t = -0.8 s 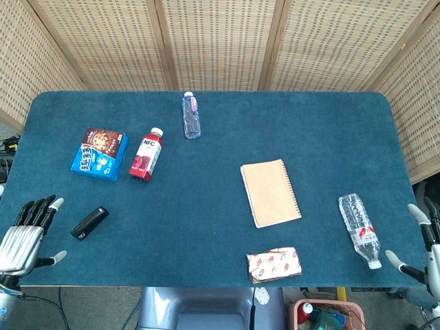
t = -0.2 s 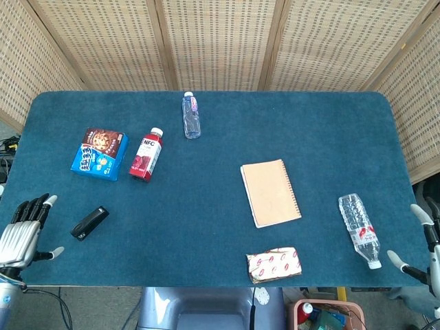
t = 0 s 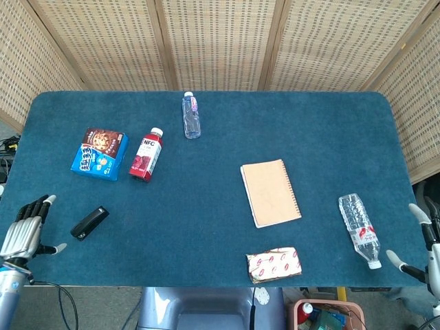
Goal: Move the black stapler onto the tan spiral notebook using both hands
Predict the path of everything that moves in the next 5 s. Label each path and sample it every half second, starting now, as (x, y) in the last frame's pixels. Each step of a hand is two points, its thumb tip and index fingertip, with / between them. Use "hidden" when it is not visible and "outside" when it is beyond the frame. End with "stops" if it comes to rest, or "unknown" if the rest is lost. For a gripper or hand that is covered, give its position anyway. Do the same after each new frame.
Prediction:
black stapler: (90, 223) (90, 223) (90, 220) (92, 216) (122, 200) (175, 193) (212, 200) (223, 208) stops
left robot hand: (65, 245)/(55, 196) (97, 236)/(88, 193) (96, 227)/(90, 201) (97, 218)/(92, 203) (127, 204)/(128, 188) (179, 198)/(185, 184) (215, 206)/(223, 195) (225, 216)/(244, 190) (188, 200)/(207, 157) (118, 175)/(118, 123) (63, 203)/(47, 152)
right robot hand: (388, 251)/(410, 204) (386, 250)/(407, 204) (384, 249)/(405, 203) (383, 249)/(403, 203) (387, 246)/(408, 201) (399, 244)/(424, 199) (407, 242)/(435, 198) (409, 242)/(438, 198) (400, 242)/(426, 198) (377, 242)/(392, 195) (300, 232)/(289, 186)

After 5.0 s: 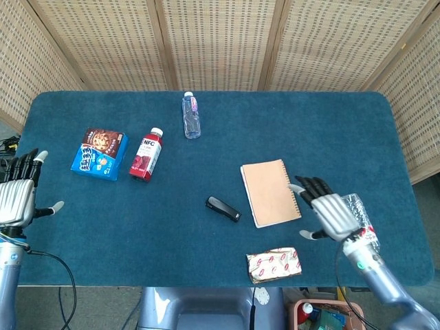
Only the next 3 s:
black stapler: (223, 209) (223, 209) (223, 209) (224, 209) (227, 205) (253, 189) (266, 188)
left robot hand: (63, 203)/(47, 152) (64, 203)/(48, 152) (65, 203)/(48, 152) (66, 203)/(49, 152) (68, 204)/(52, 152) (72, 207)/(57, 155) (72, 208)/(57, 156)
right robot hand: (300, 232)/(289, 186) (254, 226)/(241, 184) (230, 223)/(216, 184) (228, 220)/(219, 190) (232, 217)/(226, 191) (260, 202)/(258, 176) (272, 203)/(273, 177)

